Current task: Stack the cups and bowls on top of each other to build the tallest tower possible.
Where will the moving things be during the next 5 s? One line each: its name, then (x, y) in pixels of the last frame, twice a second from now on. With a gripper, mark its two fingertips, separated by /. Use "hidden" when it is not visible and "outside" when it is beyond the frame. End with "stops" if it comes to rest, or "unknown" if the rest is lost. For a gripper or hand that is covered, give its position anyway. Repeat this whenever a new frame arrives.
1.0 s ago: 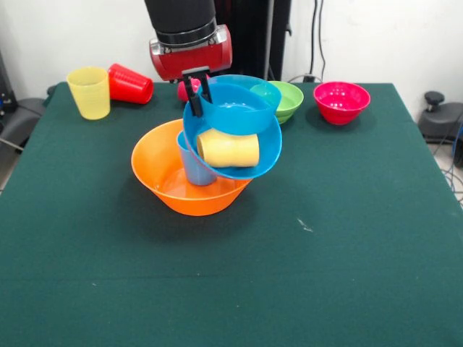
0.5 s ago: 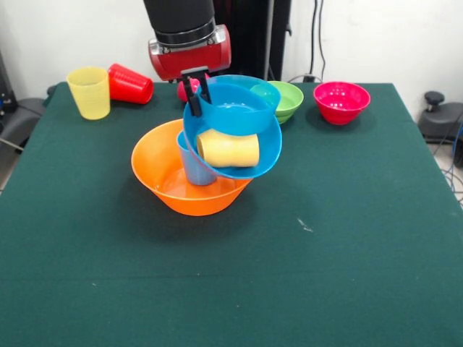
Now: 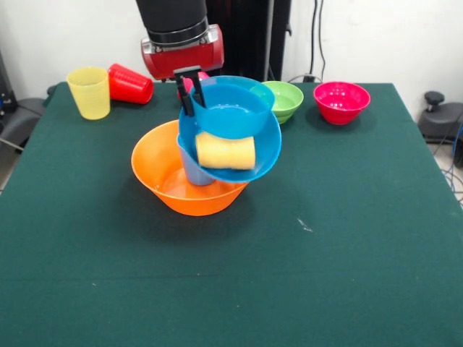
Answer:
translucent blue bowl: (232, 106) (224, 106) (220, 105) (224, 105) (227, 104) (227, 104) (215, 115) (206, 121) (204, 122) (193, 122) (171, 141)
large blue bowl: (230, 137) (223, 137) (220, 137) (222, 136) (223, 135) (223, 135) (208, 143) (198, 149) (197, 149) (196, 149) (189, 147)
pale orange-yellow cup: (225, 151) (218, 152) (214, 152) (215, 150) (216, 148) (217, 147) (205, 155) (197, 160) stops
gripper: (200, 114)/(200, 114) (189, 113)/(189, 113) (189, 111)/(189, 111) (192, 109)/(192, 109) (197, 109)/(197, 109) (198, 108)/(198, 108) (211, 105)/(185, 111) (211, 105)/(184, 111) (210, 105)/(184, 110) (200, 95)/(172, 100) (191, 67)/(163, 70)

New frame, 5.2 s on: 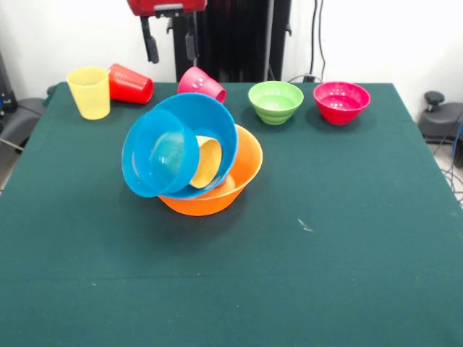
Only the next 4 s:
gripper: (191, 59)/(163, 61) (187, 51)/(158, 53) (182, 40)/(152, 40) (202, 19)/(171, 17) (218, 0)/outside (209, 2)/outside (199, 1)/outside (196, 2)/outside (199, 29)/(168, 24)

